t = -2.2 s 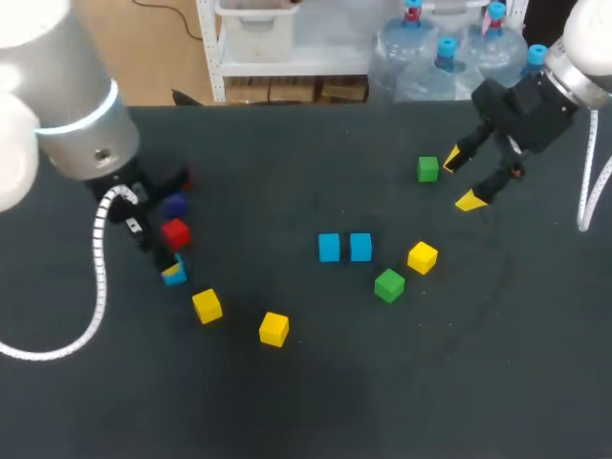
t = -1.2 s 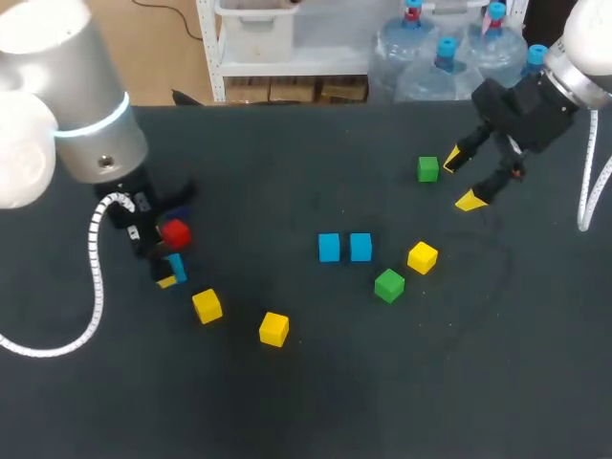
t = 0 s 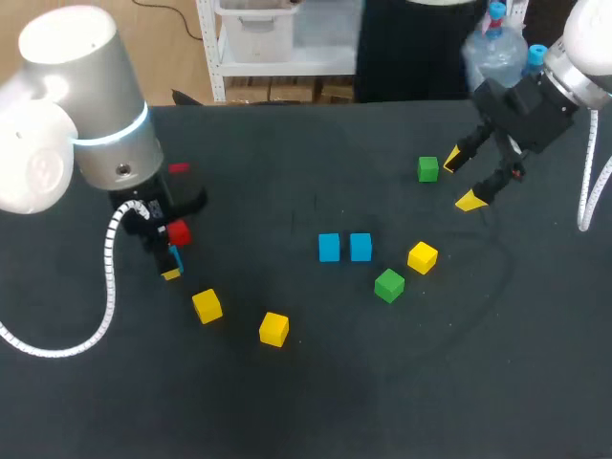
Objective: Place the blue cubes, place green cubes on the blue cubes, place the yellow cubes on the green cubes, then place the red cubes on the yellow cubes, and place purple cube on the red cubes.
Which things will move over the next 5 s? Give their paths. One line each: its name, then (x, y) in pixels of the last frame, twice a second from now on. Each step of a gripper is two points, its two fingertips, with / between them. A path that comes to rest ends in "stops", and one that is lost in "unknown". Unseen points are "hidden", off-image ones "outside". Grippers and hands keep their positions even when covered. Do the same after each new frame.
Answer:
blue cube: (171, 261) (204, 242) (247, 245) (275, 253) (284, 246) (291, 240) (294, 242) (296, 245) (297, 248) (298, 252) (299, 253)
robot's left gripper: (167, 261)/(171, 275) (201, 240)/(203, 255) (242, 243)/(246, 258) (274, 255)/(278, 270) (281, 241)/(283, 256) (288, 235)/(290, 250) (293, 239)/(295, 253) (295, 243)/(297, 257) (295, 246)/(297, 260) (295, 251)/(298, 265) (297, 252)/(299, 267)

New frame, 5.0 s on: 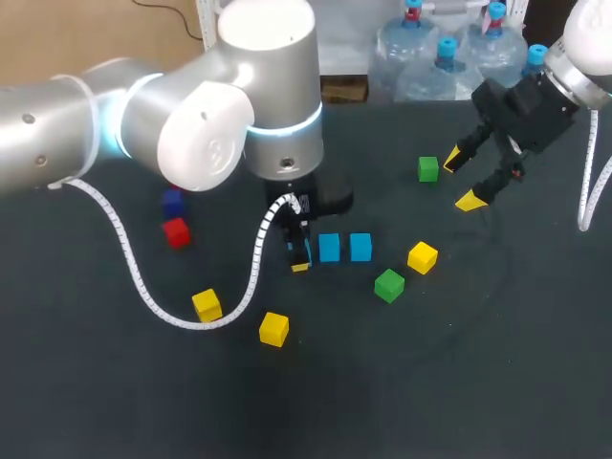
robot's left gripper: (297, 252)/(299, 267) (296, 248)/(299, 263) (297, 249)/(300, 264) (297, 244)/(301, 268) (286, 227)/(296, 269) (271, 220)/(284, 263) (258, 221)/(274, 264) (275, 246)/(281, 270) (289, 270)/(289, 270) (295, 270)/(295, 270) (290, 262)/(290, 263)

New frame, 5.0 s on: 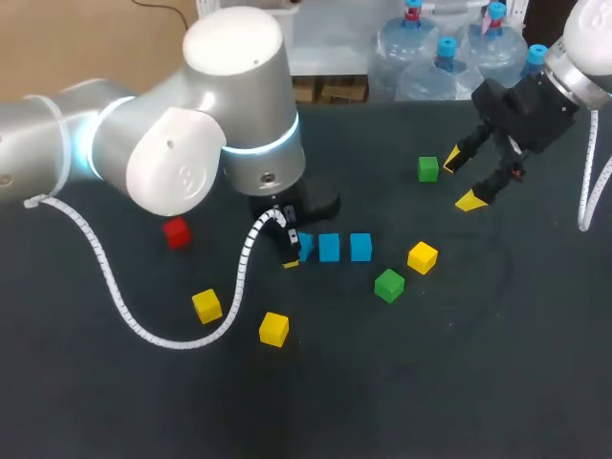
robot's left gripper: (290, 262)/(290, 263) (293, 253)/(293, 253) (264, 224)/(270, 250) (273, 208)/(272, 253) (290, 196)/(285, 240) (289, 204)/(287, 246) (294, 211)/(292, 253) (297, 213)/(295, 254) (299, 214)/(296, 254) (300, 216)/(297, 253) (296, 235)/(296, 249)

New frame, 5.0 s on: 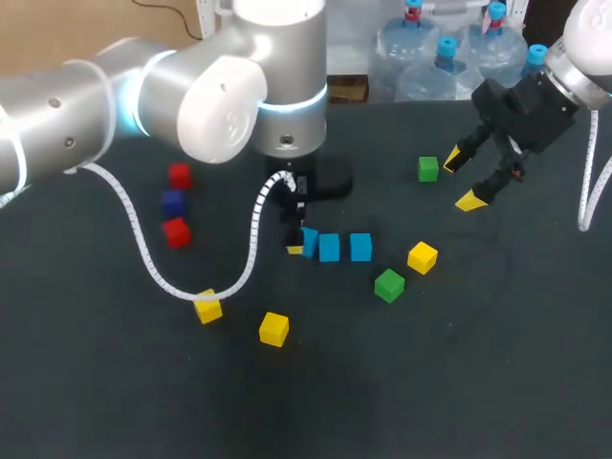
blue cube: (307, 242) (304, 247) (299, 251) stops
robot's left gripper: (296, 235)/(296, 249) (293, 240)/(294, 255) (287, 246)/(291, 261) stops

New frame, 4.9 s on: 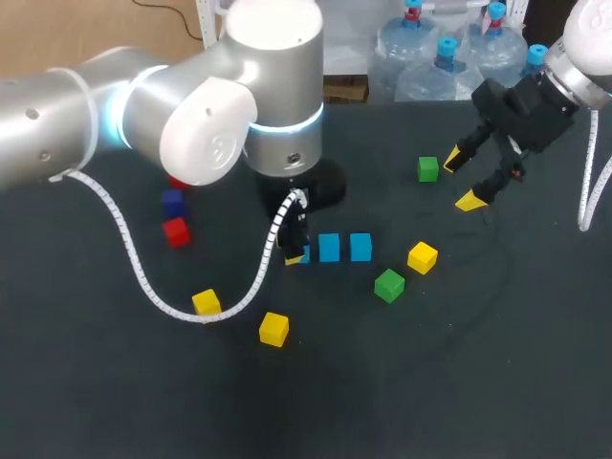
robot's left gripper: (285, 245)/(291, 259) (279, 234)/(296, 271) (261, 220)/(282, 261) (278, 252)/(282, 265) (246, 220)/(255, 241) (223, 205)/(242, 248) stops
robot's right gripper: (460, 206)/(450, 170) (460, 206)/(450, 170) (460, 206)/(450, 170) (460, 206)/(450, 170) (460, 206)/(450, 170) (462, 204)/(451, 167) (459, 177)/(450, 142) (447, 176)/(437, 146) (440, 179)/(432, 153) (442, 184)/(428, 156) (438, 186)/(426, 157)

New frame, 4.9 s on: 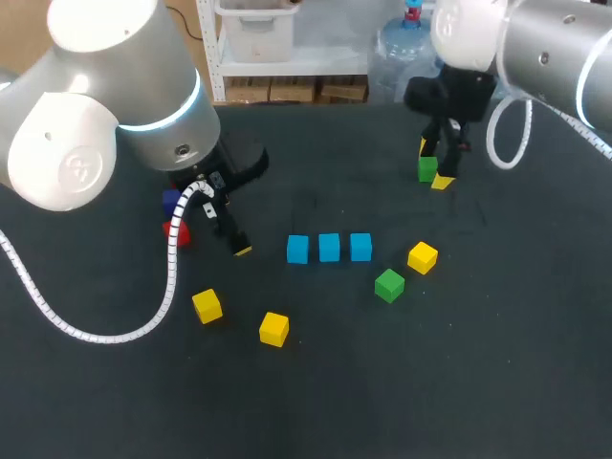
green cube: (427, 169) (427, 169) (429, 173) (430, 177) (430, 181) (427, 175) (420, 173) (400, 185) (379, 197) (360, 210) (348, 223)
robot's right gripper: (438, 187)/(426, 158) (437, 191)/(429, 161) (435, 195)/(427, 164) (434, 190)/(430, 171) (433, 189)/(429, 175) (437, 194)/(434, 182) (422, 174)/(421, 163) (395, 195)/(392, 182) (368, 211)/(364, 195) (366, 225)/(362, 210) (351, 231)/(348, 216)

